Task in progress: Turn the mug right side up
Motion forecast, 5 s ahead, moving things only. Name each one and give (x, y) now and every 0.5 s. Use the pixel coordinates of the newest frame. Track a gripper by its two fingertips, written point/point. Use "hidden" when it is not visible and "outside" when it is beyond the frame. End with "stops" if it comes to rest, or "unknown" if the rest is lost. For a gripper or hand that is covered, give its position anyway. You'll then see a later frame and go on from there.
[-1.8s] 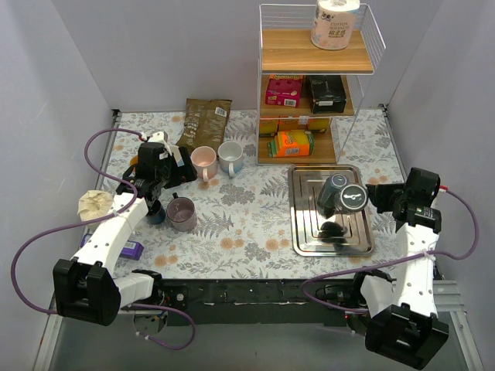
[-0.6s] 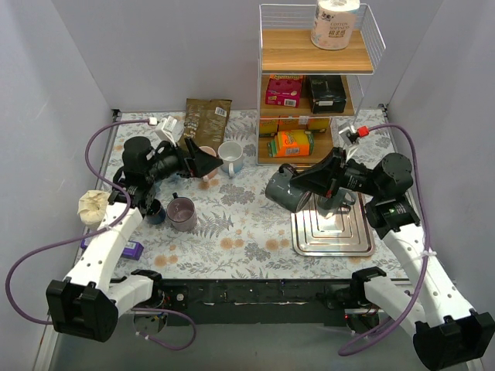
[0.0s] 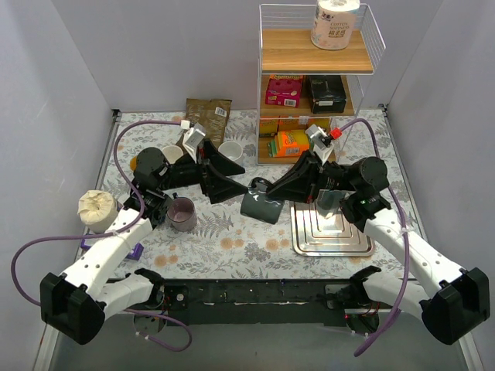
dark gray patterned mug: (261, 204) (258, 205) (255, 204) (251, 200) (240, 200) (223, 209) (214, 213) stops
robot's left gripper: (244, 169)/(248, 187) (250, 174)/(250, 189) (254, 180)/(254, 183) (248, 174)/(249, 176) (229, 174)/(233, 175) (212, 192)/(216, 192) (208, 194)/(212, 194) (209, 194)/(213, 194) (206, 192)/(216, 192) (209, 171)/(229, 171) (211, 165)/(239, 164)
robot's right gripper: (267, 190)/(267, 190) (263, 191)/(262, 190) (257, 188)/(257, 187) (254, 185)/(253, 181) (249, 176)/(260, 171) (269, 177)/(286, 174) (272, 185)/(290, 183) (273, 188)/(290, 185) (276, 190)/(295, 188) (308, 173)/(331, 173) (333, 178)/(358, 173)

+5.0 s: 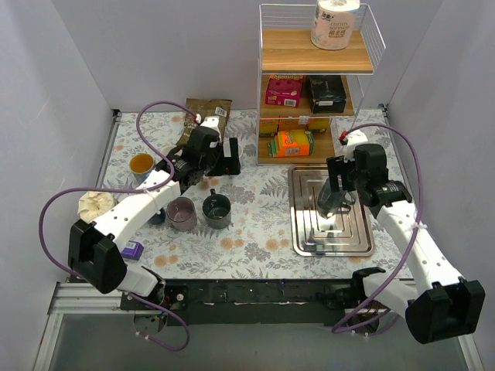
blue-gray mug with white interior: (332, 196) (332, 196) (332, 196) (331, 195) (329, 195) (327, 190) (326, 188) (315, 171) (315, 146) (316, 137) (319, 138)
robot's left gripper: (211, 166)/(239, 165) (214, 165)/(241, 167) (215, 167)/(242, 169) (215, 167)/(241, 169) (214, 168)/(241, 171) (214, 169)/(241, 171) (212, 168)/(238, 171) (232, 168)/(253, 174) (263, 182)/(274, 190) (290, 168)/(299, 180) (302, 160)/(308, 170)
robot's right gripper: (332, 179)/(357, 173) (333, 186)/(355, 176) (335, 197)/(355, 190) (327, 194)/(346, 186) (328, 197)/(343, 191) (331, 198)/(340, 196) (333, 197)/(335, 197) (320, 184)/(321, 184) (309, 163)/(310, 164) (313, 155)/(313, 155) (316, 157)/(316, 156)

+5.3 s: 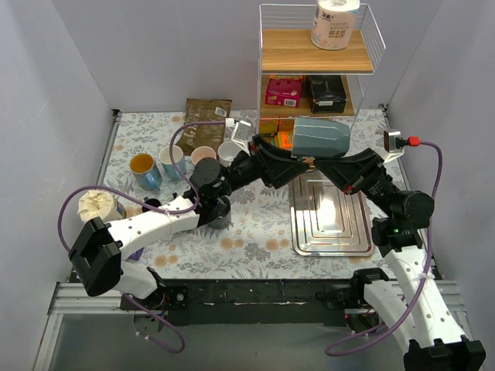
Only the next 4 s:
blue-gray mug with white interior: (321, 139) (319, 141) (280, 151) hidden hidden (246, 196) (246, 196) hidden (246, 196)
robot's left gripper: (305, 156)/(309, 164) (309, 159)/(311, 161) (273, 166)/(277, 166) (252, 192)/(256, 192) (242, 198)/(246, 197) (247, 205)/(251, 205) (241, 206)/(262, 205) (253, 182)/(287, 185) (190, 189)/(219, 184)
robot's right gripper: (316, 159)/(316, 158) (315, 159)/(316, 157) (314, 156)/(331, 161) (313, 180)/(332, 186) (312, 183)/(332, 189) (310, 185)/(329, 191) (310, 187)/(329, 192) (319, 183)/(342, 187) (322, 183)/(346, 185)

